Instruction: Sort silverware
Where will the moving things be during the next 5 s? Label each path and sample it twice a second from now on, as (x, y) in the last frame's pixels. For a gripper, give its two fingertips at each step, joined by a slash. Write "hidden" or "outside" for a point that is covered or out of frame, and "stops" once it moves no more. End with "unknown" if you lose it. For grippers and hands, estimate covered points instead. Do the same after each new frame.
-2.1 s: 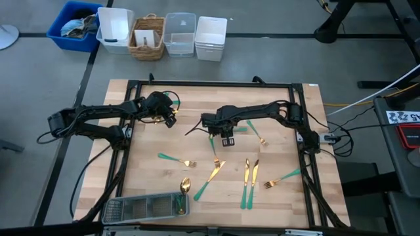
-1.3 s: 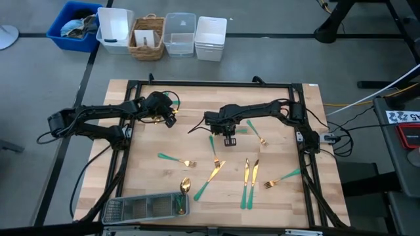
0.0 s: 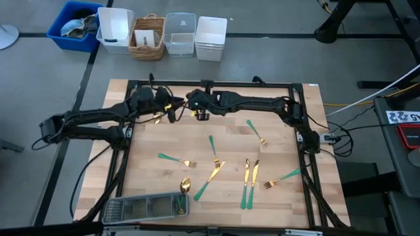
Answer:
gold spoon with green handle: (196, 103) (192, 102) (188, 100) (186, 100) (185, 101) (184, 101) (177, 100) (180, 125) (167, 152) (169, 172) (175, 192)
robot's left gripper: (185, 100)/(186, 103) (184, 97)/(187, 102) (183, 94)/(186, 98) (181, 91)/(184, 94) (183, 93)/(183, 93) (183, 94)/(184, 94) (180, 91)/(180, 91) (168, 115)/(168, 116) (167, 152)/(167, 152) (170, 171)/(170, 171) (171, 180)/(171, 181)
robot's right gripper: (198, 96)/(198, 96) (193, 95)/(193, 95) (190, 96)/(190, 95) (189, 98)/(189, 97) (189, 99)/(189, 98) (189, 101)/(189, 99) (202, 99)/(203, 95) (230, 90)/(232, 85) (242, 103)/(245, 99) (237, 114)/(239, 111) (234, 119)/(235, 116)

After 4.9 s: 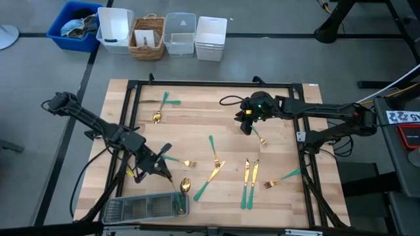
gold spoon with green handle: (175, 190) (177, 197) (180, 198) stops
robot's left gripper: (171, 178)/(171, 179) (173, 186)/(171, 187) (179, 176)/(175, 182) (186, 139)/(185, 145) (185, 123)/(186, 128) stops
robot's right gripper: (234, 119)/(235, 116) (234, 119)/(235, 116) (238, 122)/(240, 120) (255, 135)/(257, 132) (265, 143)/(267, 140) (265, 148)/(266, 144) (265, 152)/(266, 148) (266, 149)/(266, 145) (268, 146)/(268, 142) (264, 144)/(264, 143) (260, 145)/(260, 145)

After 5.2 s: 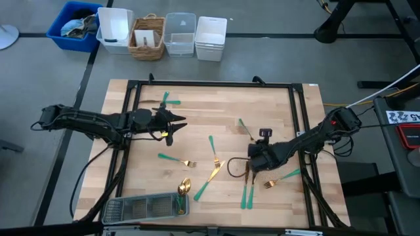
gold fork with green handle: (248, 132) (216, 132) (209, 128) (206, 127) (206, 127) (206, 127) (206, 128) (186, 132) (175, 148) (169, 173) (167, 193)
robot's left gripper: (187, 119)/(188, 123) (195, 120)/(196, 125) (201, 121)/(201, 126) (209, 123)/(209, 129) (216, 126)/(215, 131) (215, 130)/(215, 131) (213, 131)/(213, 131) (193, 132)/(193, 132) (178, 145)/(178, 145) (176, 174)/(176, 174) (177, 195)/(177, 195)
robot's right gripper: (256, 142)/(256, 142) (228, 139)/(228, 138) (216, 132)/(216, 132) (214, 131)/(214, 131) (215, 132)/(215, 132) (216, 133)/(216, 133) (216, 135)/(216, 131) (223, 127)/(223, 121) (228, 127)/(227, 121) (218, 128)/(218, 122) (214, 131)/(214, 126)

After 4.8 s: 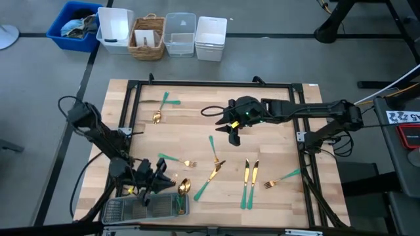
gold fork with green handle: (166, 187) (169, 201) (171, 205) (171, 205) (170, 206) (169, 207) stops
robot's left gripper: (176, 185)/(175, 185) (177, 202)/(177, 202) (177, 204)/(177, 205) (178, 204)/(177, 205) (178, 204)/(177, 205) (178, 202)/(177, 206) (178, 195)/(177, 199) (174, 148)/(175, 151) (152, 98)/(155, 99) (160, 103)/(163, 104) (189, 124)/(190, 127)
robot's right gripper: (215, 130)/(216, 125) (209, 147)/(208, 142) (201, 172)/(199, 167) (198, 172)/(196, 166) (198, 172)/(196, 166) (201, 178)/(198, 173) (202, 176)/(199, 170) (216, 159)/(215, 153) (235, 145)/(233, 140) (237, 149)/(235, 144) (245, 163)/(242, 158)

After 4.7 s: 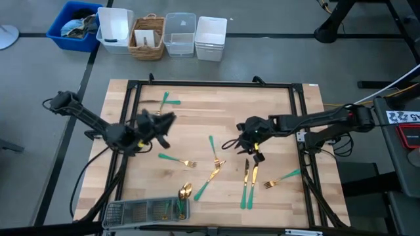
robot's left gripper: (175, 114)/(177, 116) (194, 125)/(195, 128) (200, 124)/(201, 127) (200, 124)/(201, 127) (200, 124)/(201, 127) (200, 125)/(200, 127) (199, 125)/(200, 128) stops
robot's right gripper: (237, 154)/(235, 150) (246, 168)/(245, 163) (248, 176)/(252, 175) (252, 184)/(256, 182) (251, 177)/(255, 175) (251, 170)/(255, 168) (249, 160)/(253, 158) (249, 170)/(253, 167) (249, 186)/(253, 183) (250, 185)/(254, 182) (251, 181)/(253, 180)

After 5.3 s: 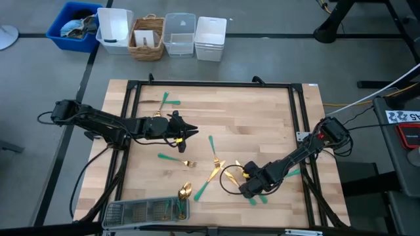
gold knife with green handle: (251, 182) (248, 173) (245, 168) stops
robot's right gripper: (250, 178)/(251, 178) (246, 169)/(247, 168) (246, 166)/(246, 165) (244, 170)/(244, 169) (243, 172)/(245, 168) (244, 171)/(247, 167) (245, 169)/(247, 166) (246, 169)/(246, 168) (245, 168)/(246, 168) (246, 169)/(248, 165) (246, 171)/(247, 169)

